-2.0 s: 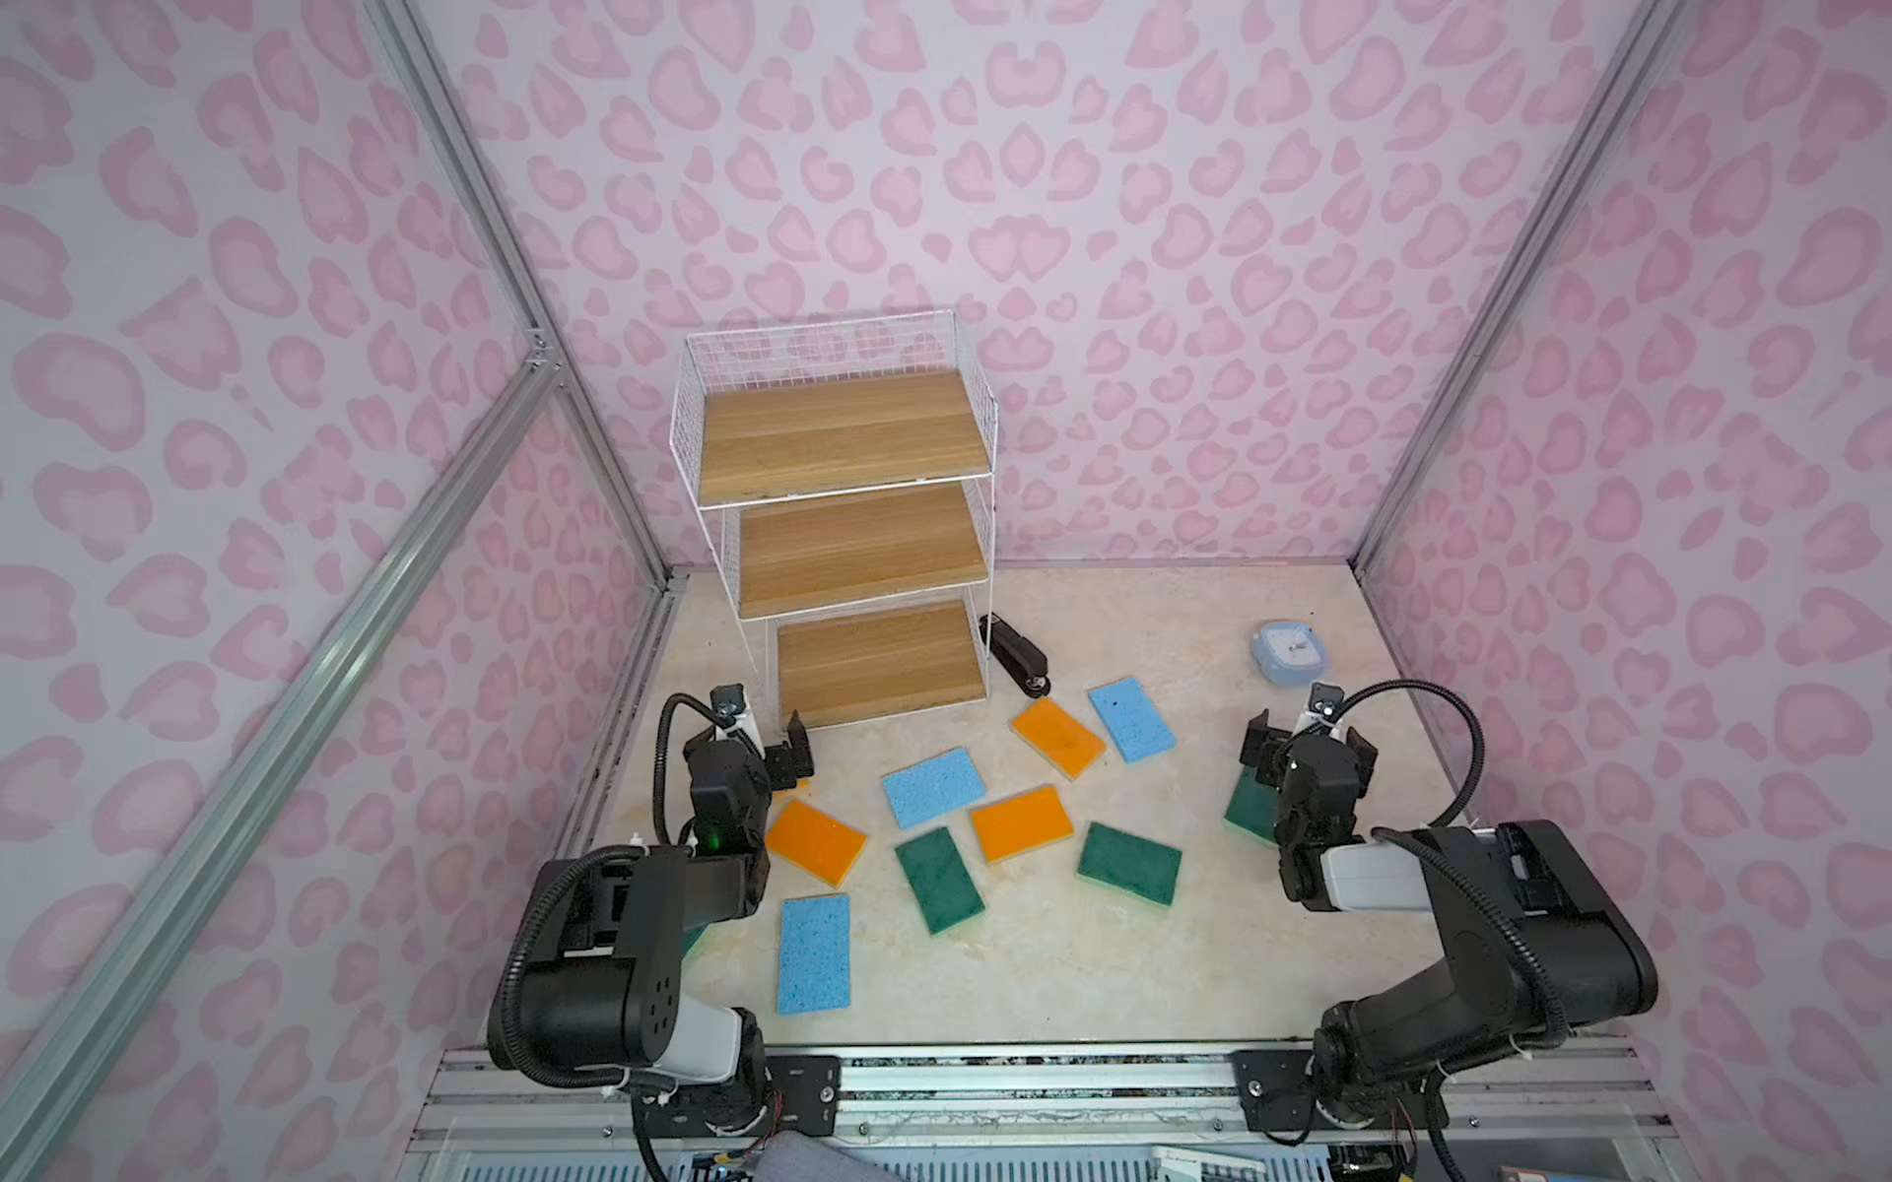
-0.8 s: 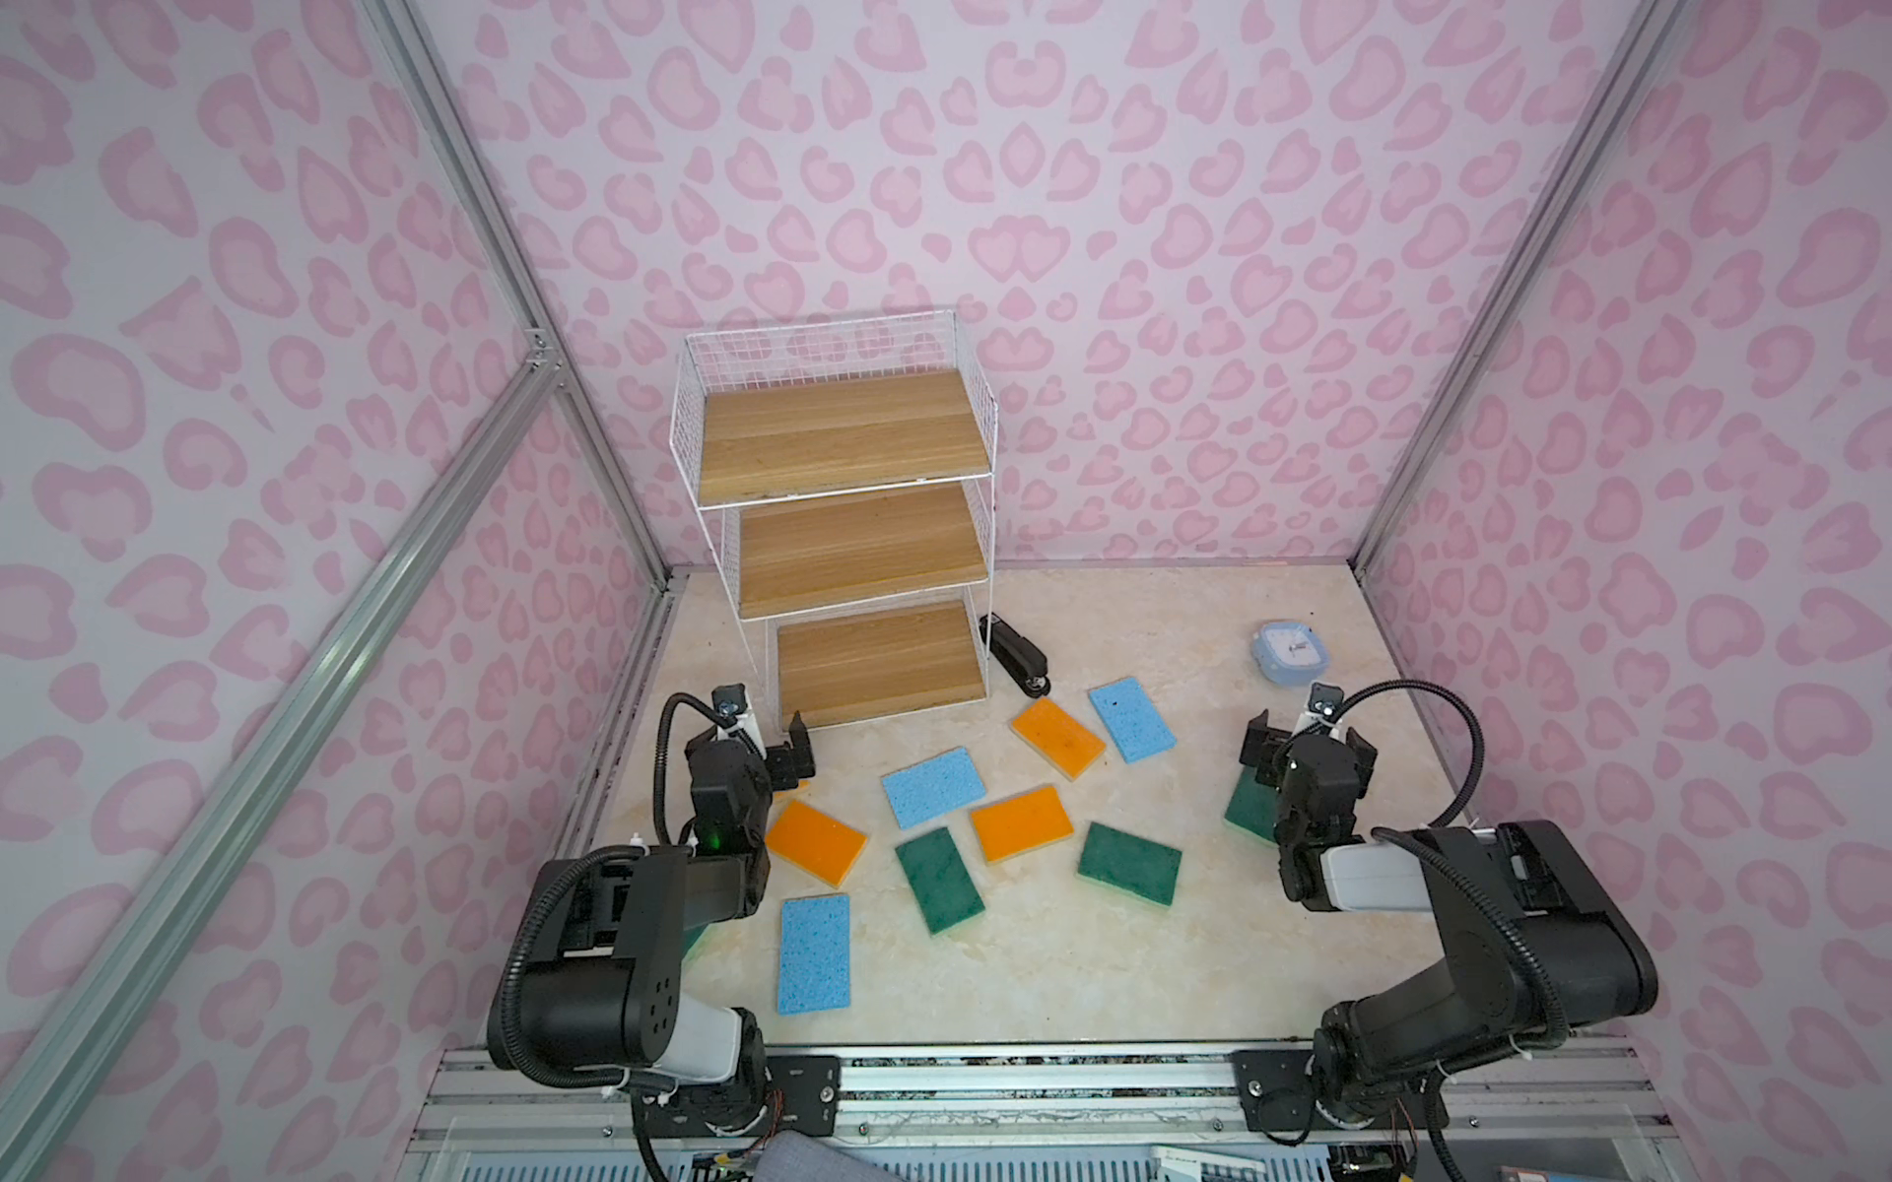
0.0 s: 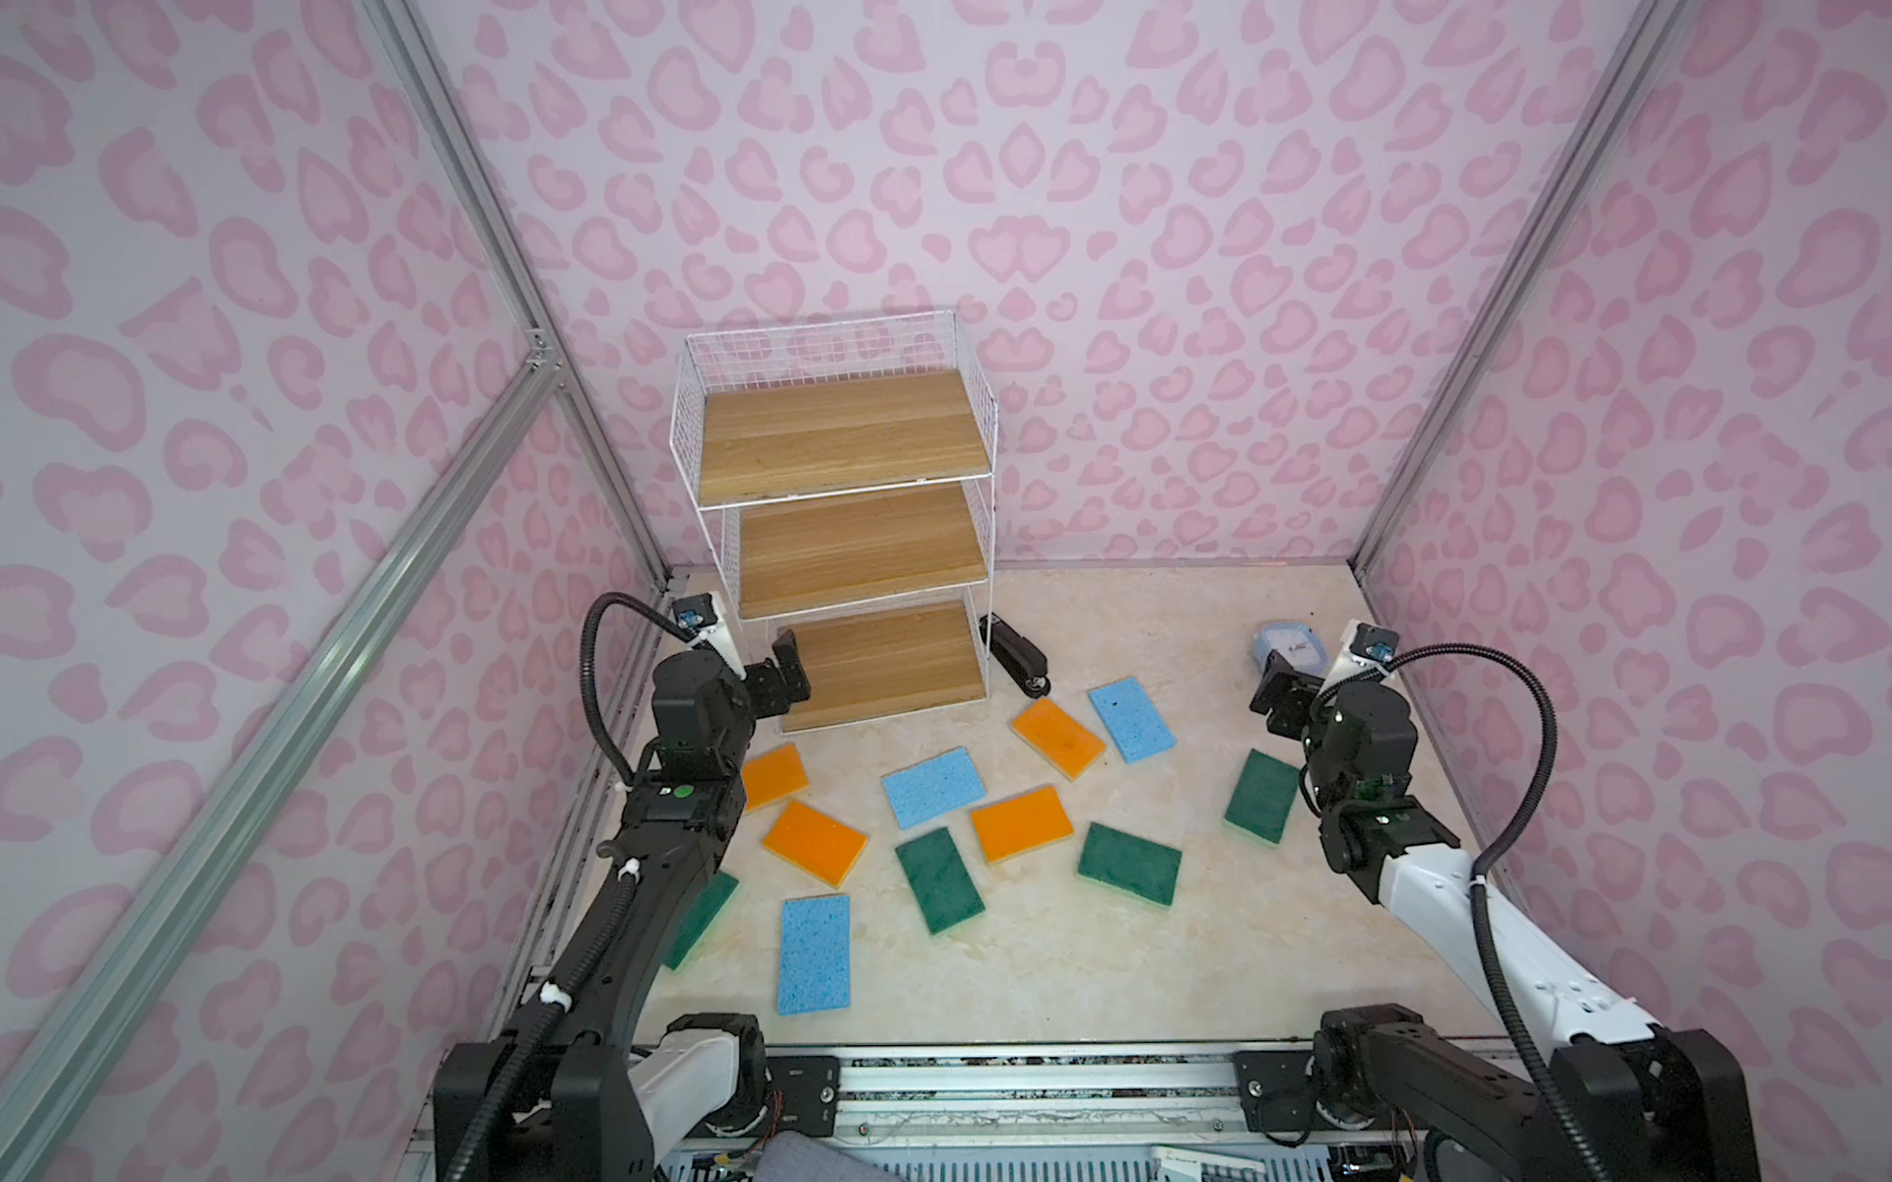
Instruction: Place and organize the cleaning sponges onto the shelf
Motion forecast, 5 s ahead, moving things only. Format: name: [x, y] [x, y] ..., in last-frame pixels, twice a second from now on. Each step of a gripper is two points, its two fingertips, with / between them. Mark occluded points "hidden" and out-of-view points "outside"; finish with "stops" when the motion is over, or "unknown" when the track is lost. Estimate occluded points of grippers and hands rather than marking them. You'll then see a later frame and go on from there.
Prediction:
green sponge: [940, 878] [940, 878] [940, 878] [940, 878] [940, 878] [950, 848] [955, 804] [966, 782] [969, 775] [964, 758] [948, 695]
robot's left gripper: [715, 650]/[792, 635] [836, 784]/[902, 769] [860, 881]/[912, 859] [882, 897]/[918, 879] [893, 891]/[918, 877] [916, 864]/[918, 863] [927, 798]/[929, 797] [939, 776]/[941, 775] [943, 774]/[945, 774] [931, 770]/[947, 758] [848, 796]/[907, 762]
robot's right gripper: [1274, 655]/[1346, 676] [1157, 729]/[1209, 732] [1110, 771]/[1150, 779] [1085, 784]/[1125, 788] [1088, 783]/[1129, 786] [1087, 792]/[1133, 793] [1055, 807]/[1079, 808] [1008, 806]/[1027, 806] [1001, 800]/[1012, 800] [999, 787]/[1000, 787] [982, 715]/[983, 715]

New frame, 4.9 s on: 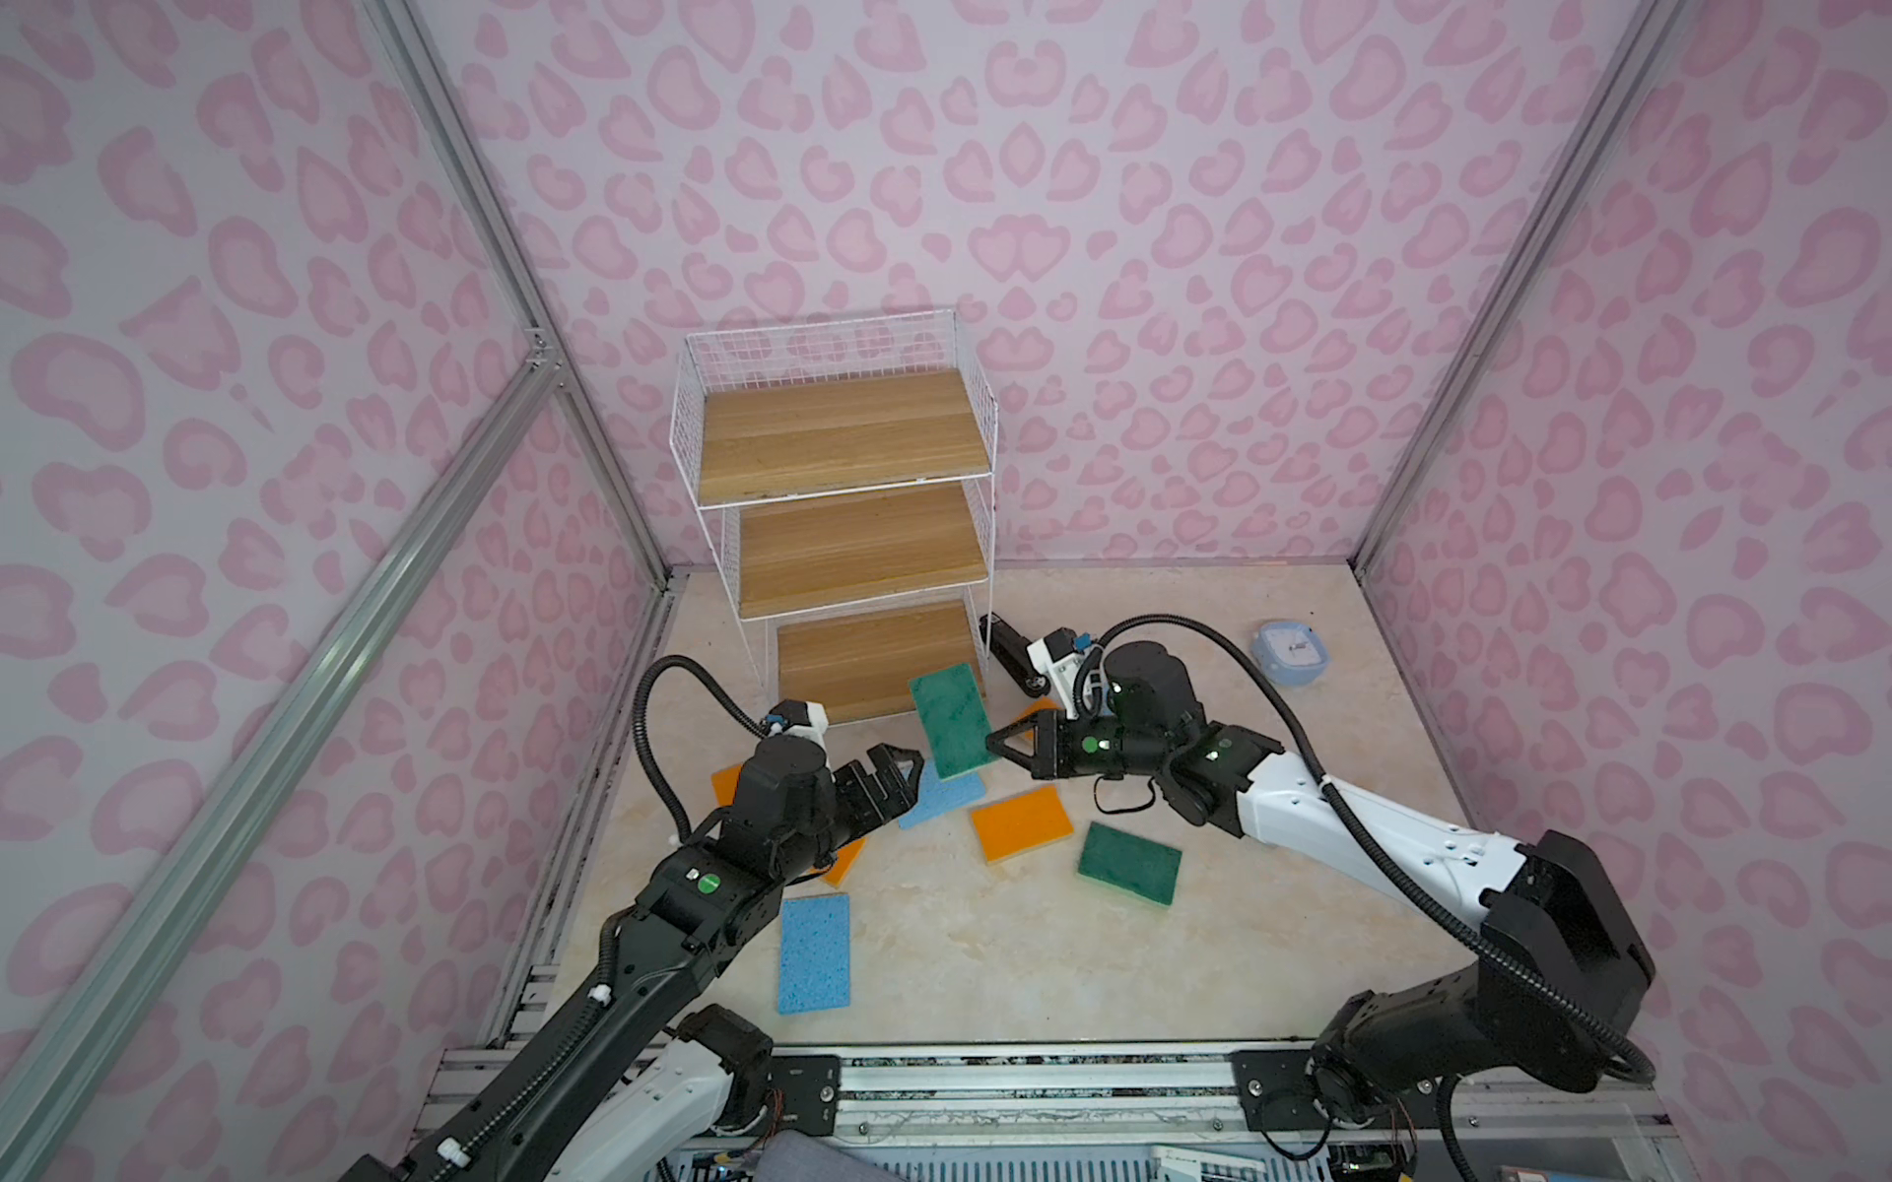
green sponge: [955, 718] [915, 640] [866, 668] [823, 678] stops
robot's left gripper: [862, 790]/[920, 757] [811, 808]/[873, 774] [784, 853]/[844, 813] [779, 868]/[839, 829] [755, 841]/[817, 803] [753, 846]/[816, 808] [753, 852]/[817, 814] [770, 863]/[835, 827] [820, 877]/[871, 854] [943, 861]/[989, 854] [1048, 863]/[1086, 862]
robot's right gripper: [988, 745]/[989, 745] [945, 674]/[947, 674] [897, 738]/[898, 739] [842, 695]/[843, 695] [828, 691]/[829, 692] [830, 690]/[832, 690] [821, 689]/[847, 697] [836, 702]/[871, 711] [887, 724]/[921, 729] [1083, 749]/[1115, 760] [1145, 798]/[1174, 817]

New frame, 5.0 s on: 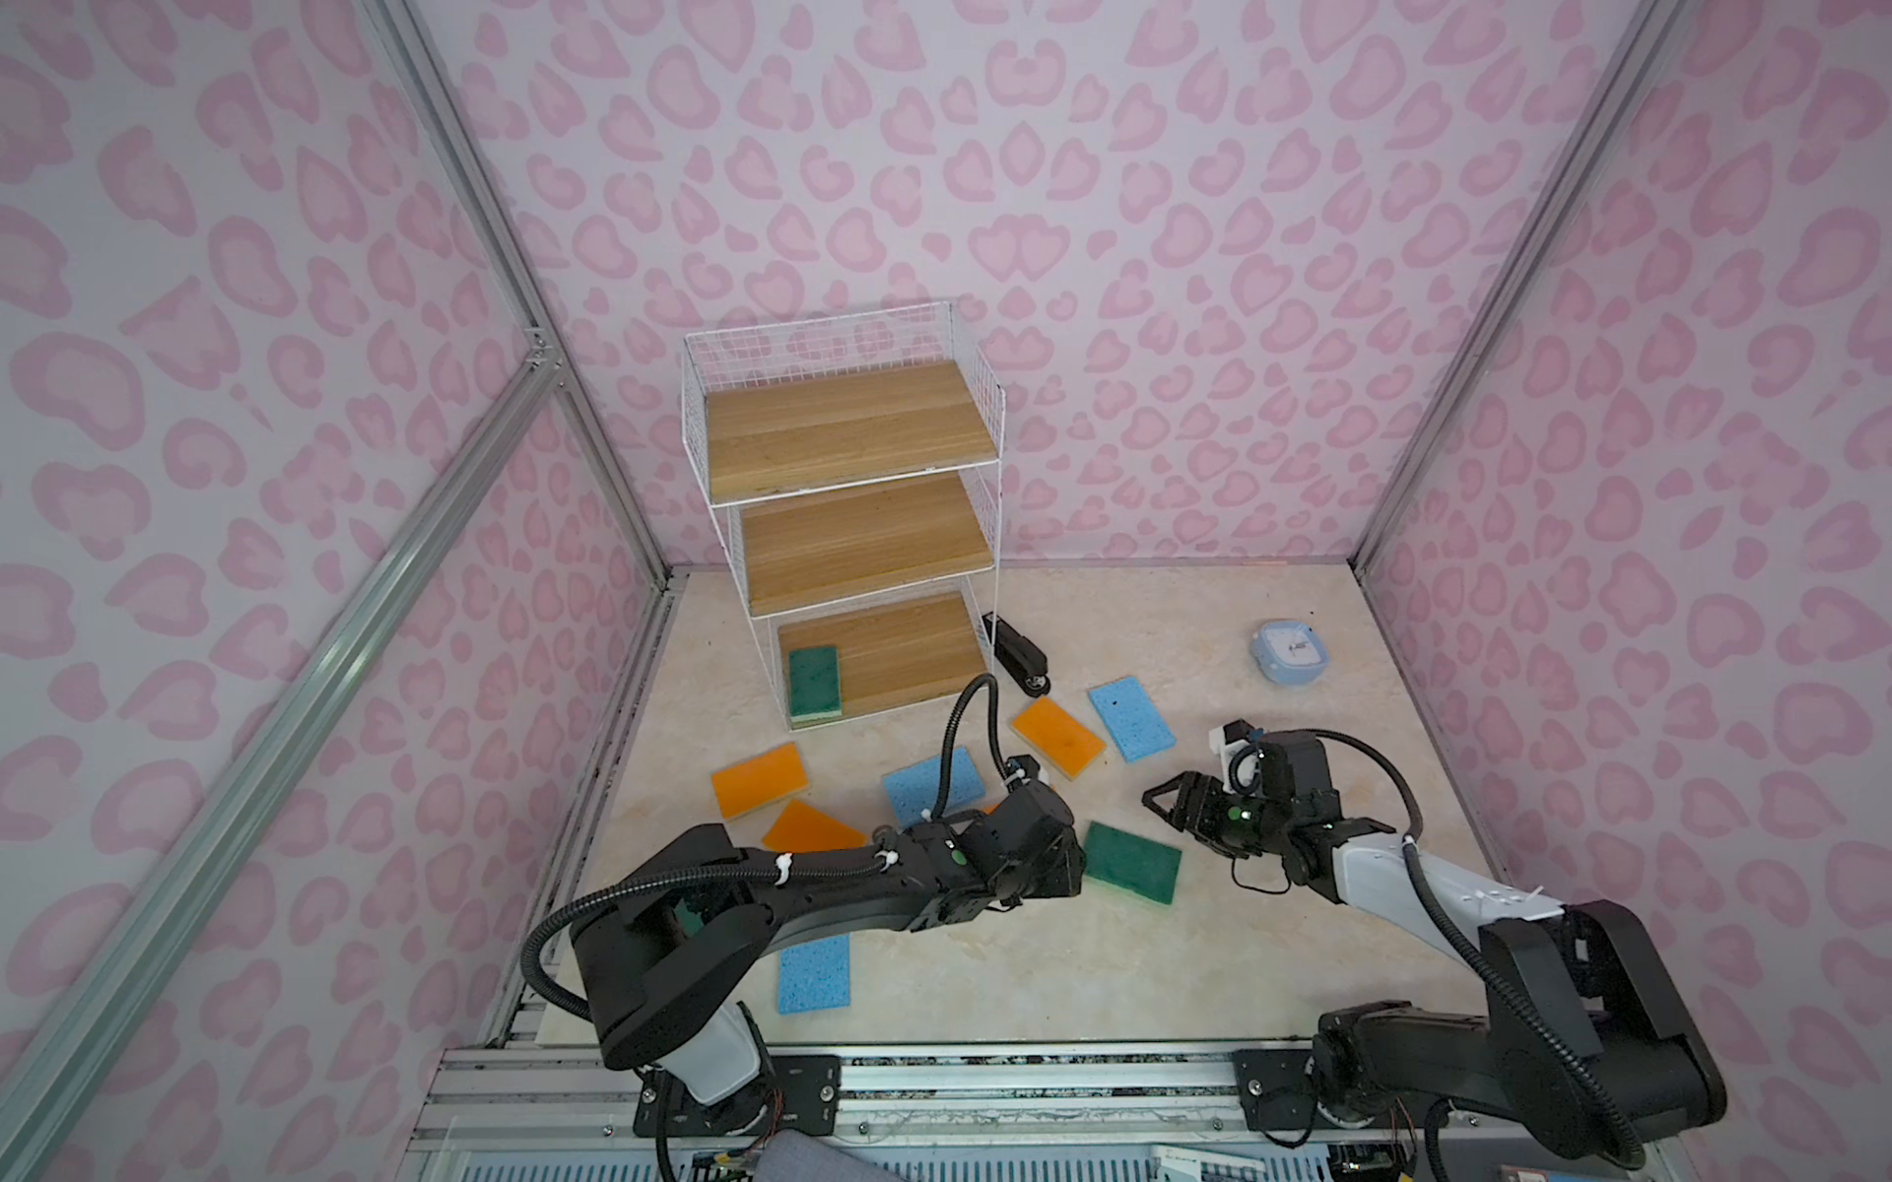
green sponge: [1129, 863] [1105, 867] [1084, 866] [1079, 866] [1070, 856] [1053, 831] [1020, 805] [967, 783] [946, 778] stops
robot's left gripper: [1049, 863]/[1086, 862] [1064, 878]/[1116, 876] [1019, 863]/[1065, 855] [1032, 884]/[1067, 878] [1061, 877]/[1066, 876] [1058, 846]/[1060, 845] [995, 807]/[997, 807] [944, 795]/[945, 794] [924, 793]/[925, 792] stops
robot's right gripper: [1145, 798]/[1174, 817] [1129, 842]/[1161, 857] [1088, 866]/[1118, 878] [1086, 855]/[1108, 867] [1092, 841]/[1112, 854] [1097, 814]/[1116, 828] [1062, 819]/[1081, 825] [1012, 808]/[1028, 813] [982, 800]/[998, 806] [970, 790]/[982, 794] [974, 797]/[975, 797]

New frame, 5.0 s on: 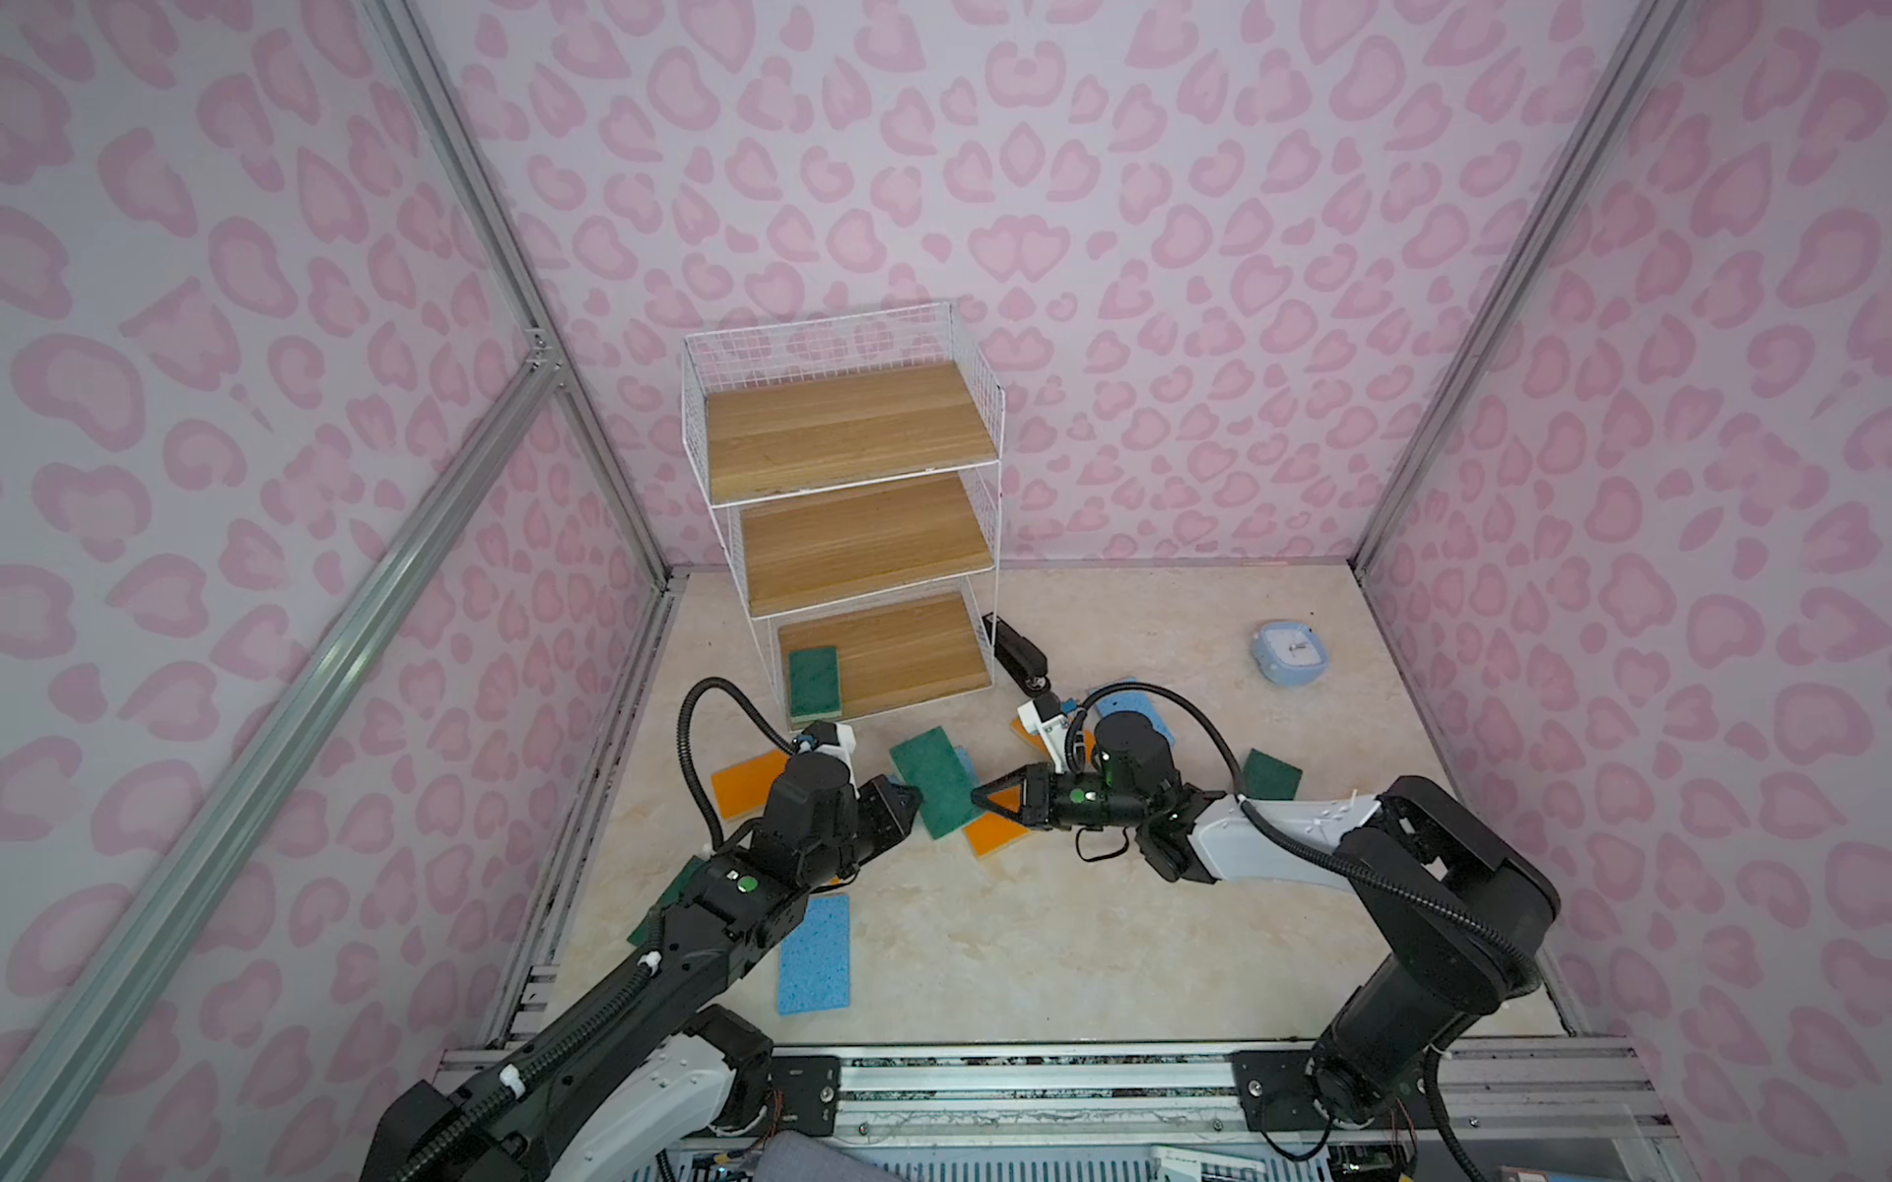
green sponge: [940, 783] [932, 758] [904, 710] [871, 684] [857, 665] stops
robot's left gripper: [914, 797]/[921, 792] [846, 831]/[900, 796] [804, 853]/[861, 815] [792, 875]/[851, 835] [786, 880]/[846, 840] [785, 881]/[845, 841] [785, 879]/[848, 841] [802, 863]/[869, 831] [868, 834]/[938, 814] [925, 802]/[991, 786] [943, 798]/[1009, 785]
robot's right gripper: [974, 797]/[975, 797] [964, 774]/[965, 774] [934, 726]/[935, 726] [895, 700]/[896, 700] [881, 676]/[882, 677] [873, 665]/[886, 672] [873, 670]/[906, 683] [903, 670]/[939, 680] [1026, 703]/[1061, 713] [1235, 775]/[1269, 805] [1261, 826]/[1285, 856]

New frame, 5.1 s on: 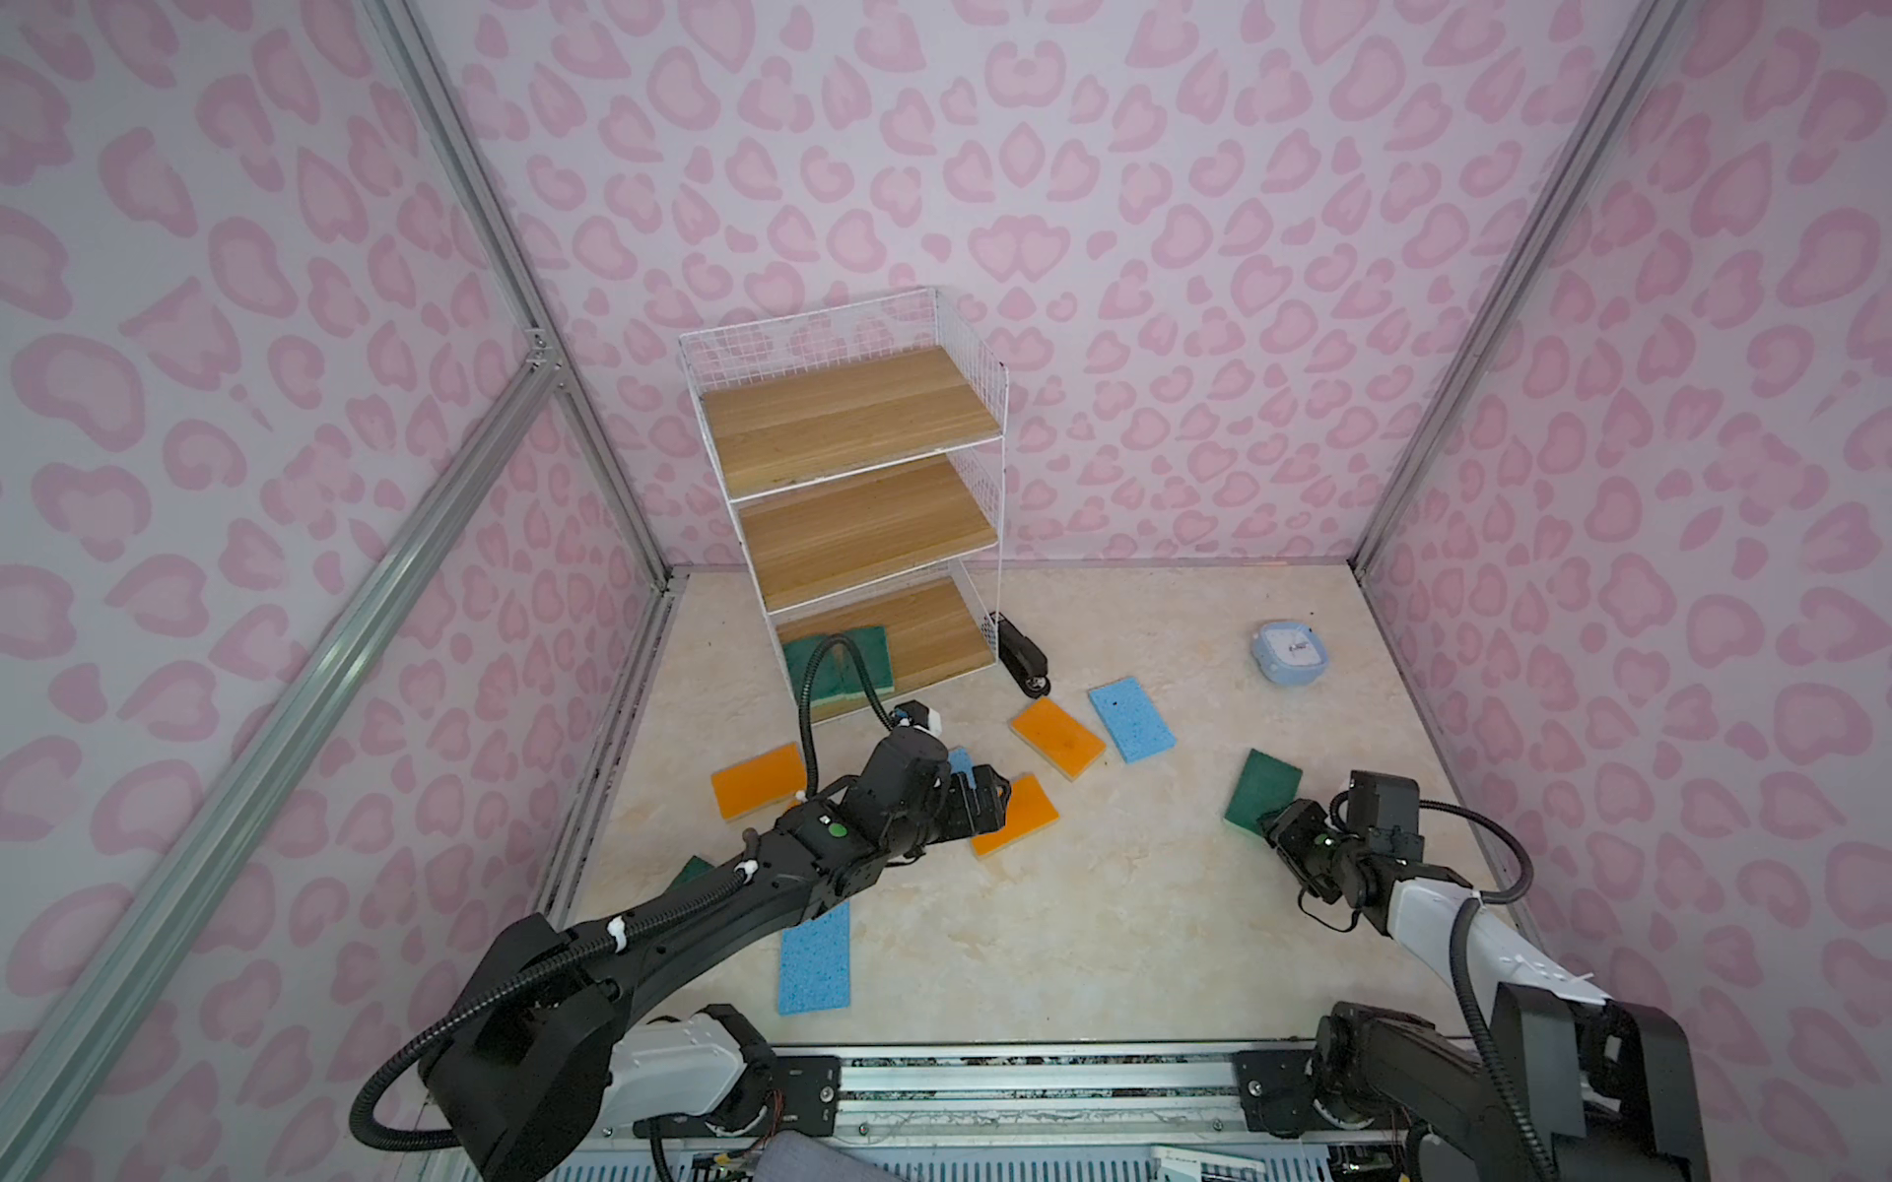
green sponge: [1262, 795] [1252, 783] [1181, 737] [1079, 751] [1041, 729] [990, 725] [954, 711] [948, 701] stops
robot's left gripper: [943, 801]/[1009, 788] [941, 797]/[1006, 782] [942, 799]/[1004, 788] [985, 784]/[1022, 779] [1014, 759]/[1036, 753] [991, 763]/[994, 761] [959, 745]/[961, 743] [955, 733]/[957, 731] [948, 723]/[950, 721] [949, 725]/[952, 723] [888, 781]/[939, 753]
robot's right gripper: [1261, 822]/[1283, 850] [1267, 815]/[1268, 816] [1198, 768]/[1199, 769] [1110, 777]/[1111, 778] [1059, 753]/[1060, 753] [1044, 748]/[1068, 754] [1005, 744]/[1018, 755] [986, 722]/[994, 733] [979, 716]/[987, 729] stops

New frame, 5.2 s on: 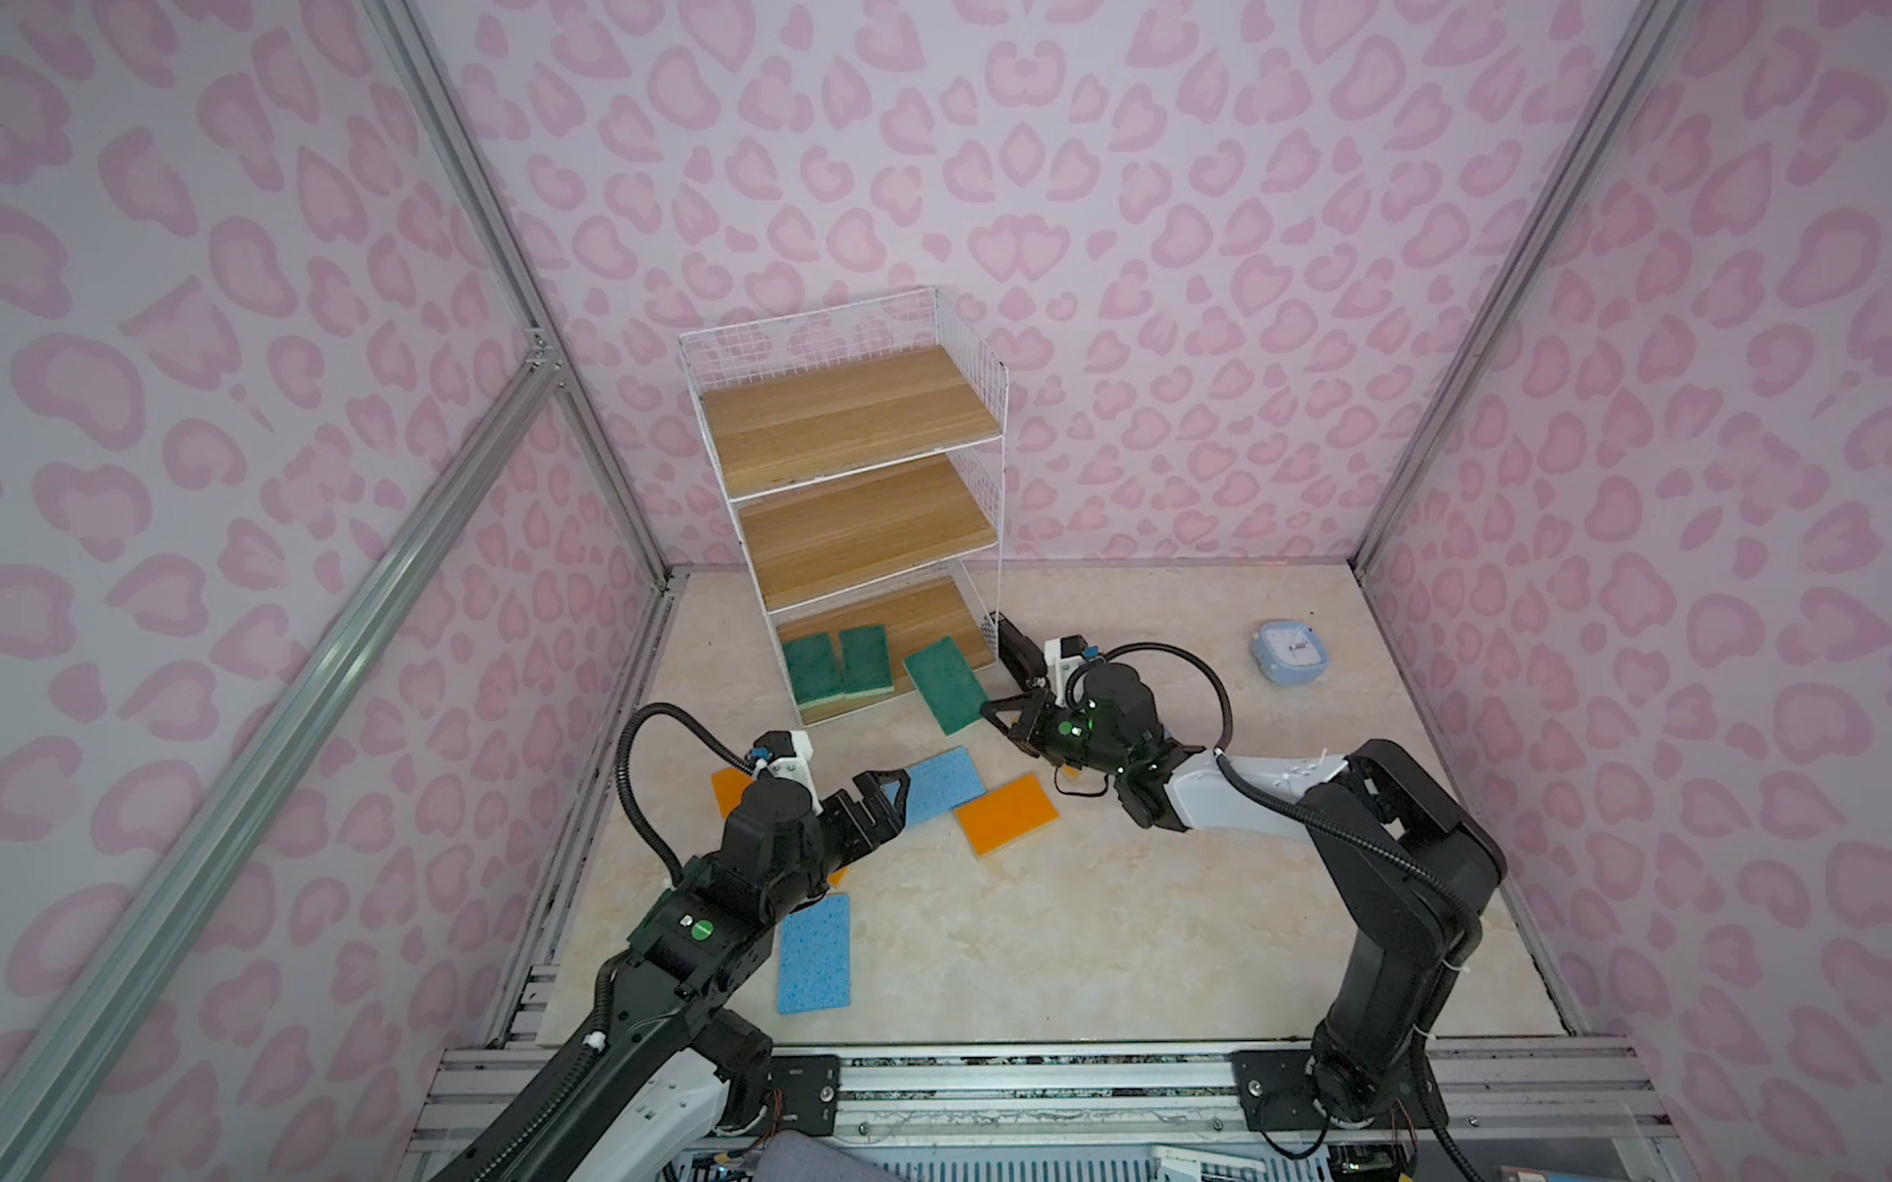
green sponge: [949, 686] [934, 673] [919, 660] stops
robot's left gripper: [852, 807]/[907, 777] [831, 857]/[889, 823] [825, 871]/[885, 839] [820, 879]/[881, 847] [819, 879]/[880, 847] [814, 873]/[877, 842] [840, 857]/[907, 835] [888, 809]/[952, 792] [838, 781]/[902, 746] [706, 860]/[757, 791] [692, 898]/[736, 835]
robot's right gripper: [983, 709]/[984, 710] [963, 678]/[964, 679] [942, 654]/[943, 655] [933, 662]/[934, 662] [918, 653]/[948, 669] [923, 660]/[964, 679] [1022, 694]/[1067, 710] [1202, 728]/[1254, 755] [1127, 720]/[1175, 740] [1070, 728]/[1106, 744] [1063, 715]/[1093, 727]

